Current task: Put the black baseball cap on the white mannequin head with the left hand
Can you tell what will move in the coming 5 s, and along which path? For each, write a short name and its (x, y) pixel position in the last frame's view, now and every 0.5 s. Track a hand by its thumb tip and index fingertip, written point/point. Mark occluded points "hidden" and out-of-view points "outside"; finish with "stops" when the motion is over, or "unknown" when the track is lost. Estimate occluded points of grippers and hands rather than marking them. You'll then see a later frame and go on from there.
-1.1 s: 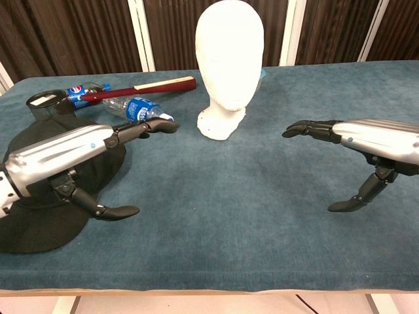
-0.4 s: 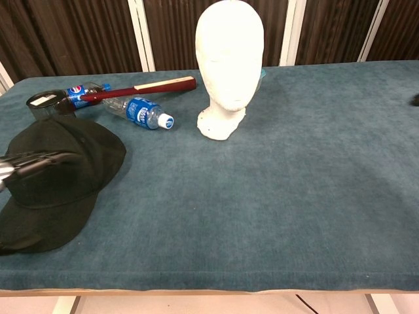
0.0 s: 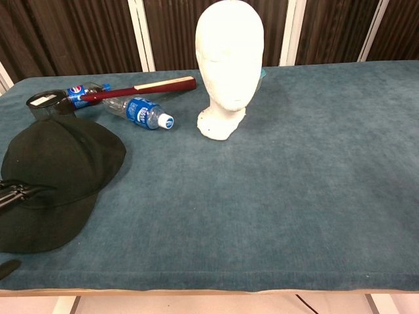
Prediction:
black baseball cap: (56, 183) (56, 183) (58, 180) (62, 172) (60, 141) (60, 69) hidden (160, 0) (194, 1) (227, 8) (226, 23)
left robot hand: (21, 262)/(54, 188) (39, 260)/(65, 211) (37, 245)/(58, 209) (37, 228)/(51, 204) (30, 179)/(35, 163) outside outside outside outside (225, 19)/(236, 11) (220, 55)/(246, 17)

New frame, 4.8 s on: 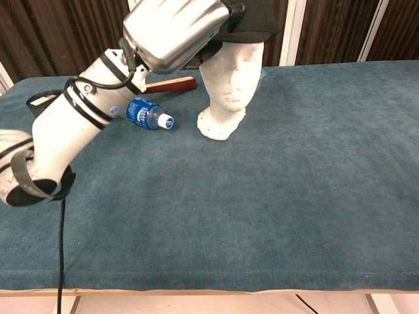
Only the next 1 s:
black baseball cap: (226, 19) (225, 29) (225, 29)
left robot hand: (226, 39)/(232, 28) (210, 79)/(265, 0) outside

